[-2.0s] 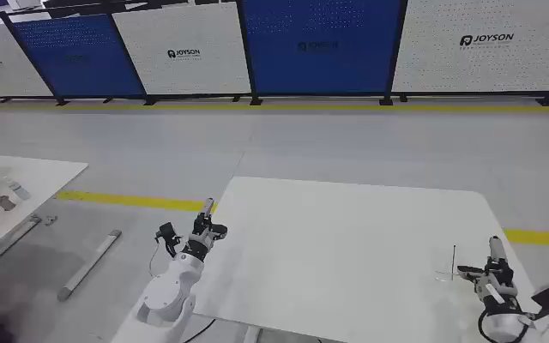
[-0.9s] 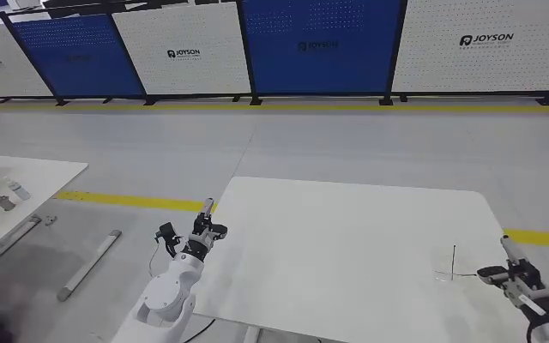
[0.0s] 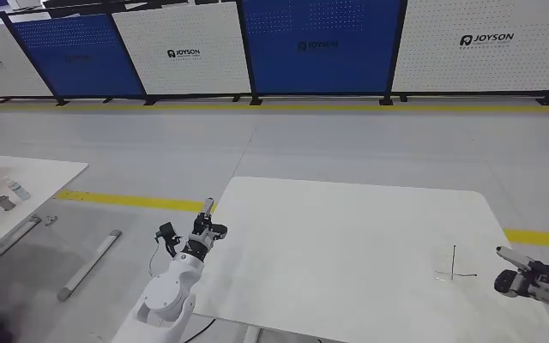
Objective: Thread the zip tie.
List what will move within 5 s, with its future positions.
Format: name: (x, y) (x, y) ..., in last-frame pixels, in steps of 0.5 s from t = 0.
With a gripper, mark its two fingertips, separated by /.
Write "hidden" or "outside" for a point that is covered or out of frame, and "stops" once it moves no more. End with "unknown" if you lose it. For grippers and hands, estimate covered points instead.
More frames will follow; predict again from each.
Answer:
robot's right gripper: (499, 249)/(495, 280) (495, 238)/(506, 280) (490, 237)/(502, 279) (451, 240)/(473, 267) (441, 240)/(470, 271) (459, 253)/(491, 281) (463, 258)/(503, 288) (453, 257)/(493, 285) (458, 257)/(496, 286) (465, 268)/(485, 283) (468, 272)/(478, 280)

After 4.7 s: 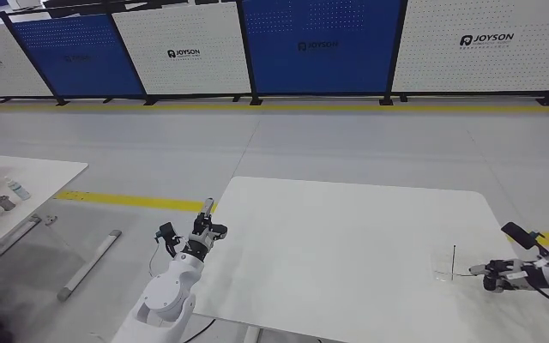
black zip tie: (456, 274) (456, 274) (456, 274) (458, 272) (462, 269) (464, 266) (461, 263) (459, 253) (446, 251) (425, 249) (419, 250)
robot's right gripper: (468, 269)/(485, 282) (466, 270)/(480, 281) (469, 272)/(478, 279) (472, 274)/(473, 276) (477, 271)/(478, 271) (482, 269)/(483, 269) (476, 265)/(476, 266) (479, 256)/(479, 256) (476, 249)/(476, 249) (442, 250)/(442, 250) (424, 257)/(424, 257)

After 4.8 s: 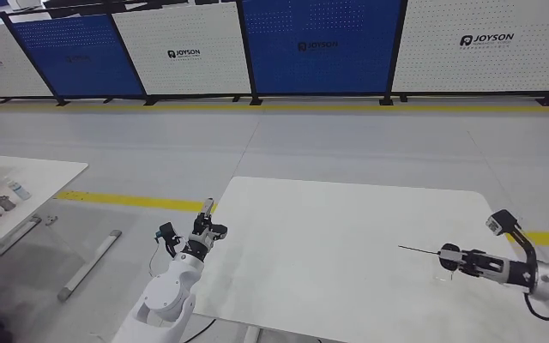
black zip tie: (421, 250) (415, 249) (408, 247) (402, 244) (399, 239) (393, 236) (383, 239) (383, 239) (374, 238) (351, 235) (333, 238)
robot's left gripper: (220, 226)/(210, 197) (220, 226)/(210, 197) (220, 226)/(210, 197) (220, 226)/(210, 197) (220, 226)/(210, 197) (220, 226)/(210, 197) (220, 226)/(210, 197) (263, 246)/(269, 226) (264, 243)/(269, 222) (291, 248)/(304, 231) (300, 247)/(311, 229)
robot's right gripper: (437, 253)/(437, 253) (407, 262)/(407, 262) (405, 256)/(405, 256) (418, 248)/(418, 248) (421, 244)/(421, 244) (402, 241)/(402, 241) (398, 242)/(399, 242) (398, 242)/(399, 242) (390, 235)/(390, 235) (360, 236)/(361, 236) (349, 237)/(349, 237)

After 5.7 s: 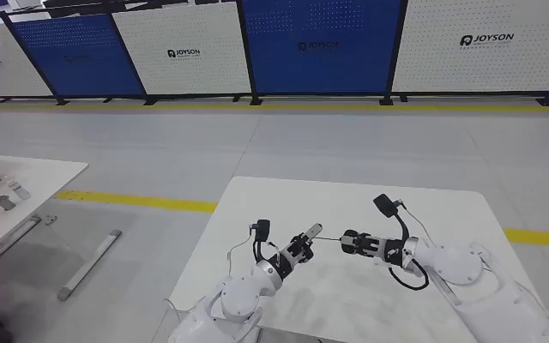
robot's left gripper: (306, 246)/(320, 224) (311, 247)/(326, 223) (314, 244)/(329, 220) (309, 244)/(323, 219) (309, 244)/(323, 219) (309, 244)/(323, 219) (309, 243)/(323, 219) (309, 243)/(323, 219) (320, 256)/(327, 220) (321, 252)/(322, 212) (322, 252)/(324, 213)

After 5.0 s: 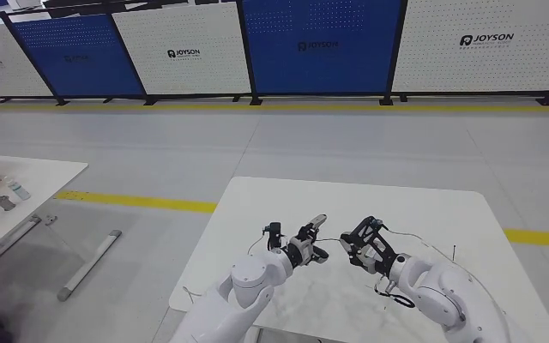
robot's left gripper: (322, 252)/(324, 213) (327, 243)/(328, 224) (328, 235)/(328, 234) (328, 235)/(328, 234) (327, 233)/(327, 233) (323, 233)/(323, 232) (321, 233)/(321, 233) (326, 240)/(327, 239) stops
robot's right gripper: (339, 239)/(339, 239) (339, 239)/(339, 239) (339, 239)/(339, 239) (331, 249)/(350, 230) (356, 237)/(375, 230) (358, 235)/(376, 232) (356, 236)/(367, 245) (350, 246)/(365, 255) (349, 247)/(366, 254) (346, 250)/(366, 256) (344, 253)/(370, 250)

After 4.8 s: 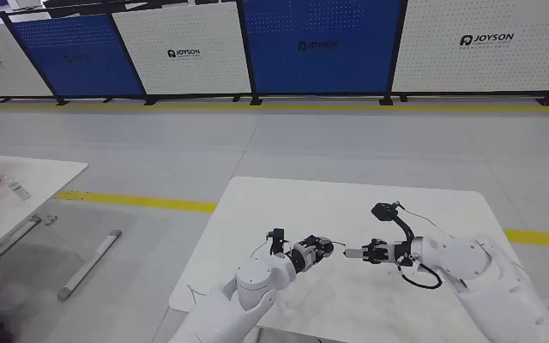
black zip tie: (329, 242) (330, 244) (331, 247) (331, 248) (331, 249) (331, 250) (333, 247) (335, 250) (335, 251) (341, 246) (341, 246)
robot's left gripper: (329, 239)/(329, 238) (330, 241)/(330, 240) (333, 246)/(333, 246) (333, 247)/(334, 247) (333, 248)/(333, 248) (335, 249)/(335, 249) (329, 261)/(336, 231) (330, 258)/(335, 229) (329, 253)/(334, 228) (324, 246)/(333, 230) (323, 243)/(333, 228)
robot's right gripper: (344, 253)/(370, 250) (343, 253)/(368, 248) (344, 251)/(354, 249) (341, 254)/(351, 251) (340, 254)/(346, 253) (343, 254)/(343, 254) (344, 252)/(345, 252) (346, 252)/(347, 252) (348, 257)/(348, 257) (352, 252)/(352, 252) (352, 252)/(352, 252)

